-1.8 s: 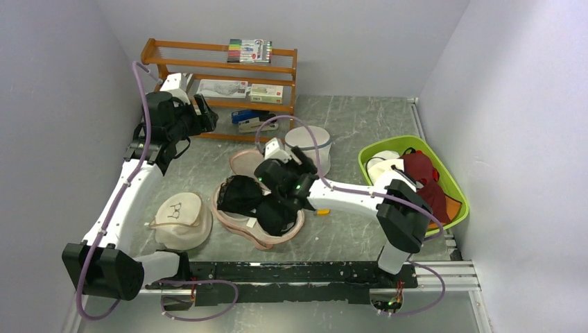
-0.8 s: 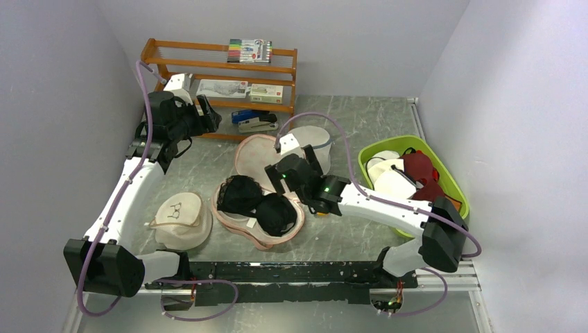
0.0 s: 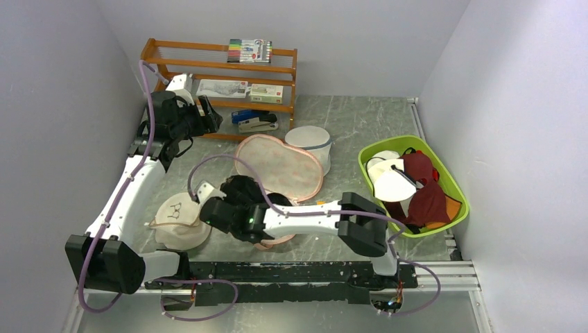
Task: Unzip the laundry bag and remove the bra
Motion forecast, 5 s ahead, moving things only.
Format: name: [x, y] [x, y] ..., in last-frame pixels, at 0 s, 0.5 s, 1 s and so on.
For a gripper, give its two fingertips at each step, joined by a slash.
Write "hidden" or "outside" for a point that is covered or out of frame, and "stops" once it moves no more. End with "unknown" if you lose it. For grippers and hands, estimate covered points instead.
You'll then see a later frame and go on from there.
black bra: [257, 205] [257, 205] [257, 204] [254, 201] [251, 186] [251, 164] [319, 160] [386, 165] [408, 176] [408, 182] [408, 183]
robot's right gripper: [223, 214]/[236, 197] [230, 213]/[238, 197] [231, 208]/[234, 201] [230, 195]/[230, 194] [235, 182]/[235, 181] [256, 152]/[257, 152] [314, 145]/[315, 145] [409, 139]/[410, 139] [422, 143]/[423, 144] [406, 179]/[406, 179] [408, 180]/[408, 181]

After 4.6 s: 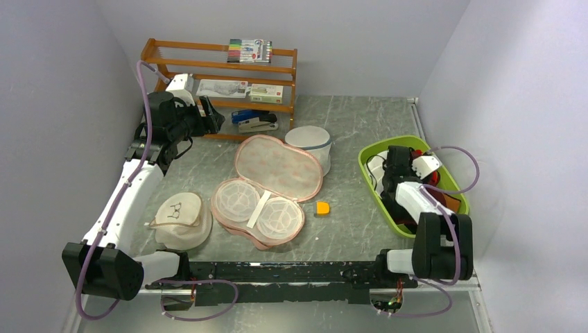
robot's left gripper: [205, 119]/[224, 118] [207, 119]/[226, 119] [208, 119]/[227, 119] [213, 120]/[233, 120] [213, 120]/[232, 120] [213, 120]/[232, 120] stops
robot's right gripper: [404, 180]/[404, 181] [409, 181]/[409, 182] [417, 171]/[423, 186] [420, 163]/[431, 185] [393, 154]/[410, 175] [365, 144]/[385, 157] [370, 171]/[386, 189] [383, 163]/[399, 183] [347, 145]/[361, 152] [295, 161]/[311, 156] [294, 160]/[308, 152]

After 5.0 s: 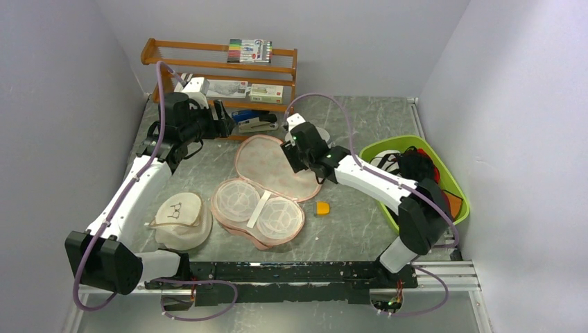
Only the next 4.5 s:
pink patterned laundry bag: [266, 191] [266, 191] [266, 191] [266, 191] [263, 196] [258, 211] stops
robot's left gripper: [217, 123]/[236, 123] [217, 123]/[236, 124] [217, 123]/[236, 124] [217, 123]/[236, 124] [217, 123]/[236, 124] [217, 123]/[236, 124] [219, 123]/[238, 124] [220, 124]/[240, 125] [214, 121]/[236, 123] [133, 107]/[166, 111]
robot's right gripper: [294, 160]/[308, 153] [299, 160]/[305, 156] [303, 156]/[308, 152] [302, 154]/[303, 154] [287, 174]/[288, 173] [268, 235]/[268, 234] [264, 244]/[264, 243] [274, 206]/[292, 191] [355, 142]/[384, 145] [417, 145]/[453, 150]

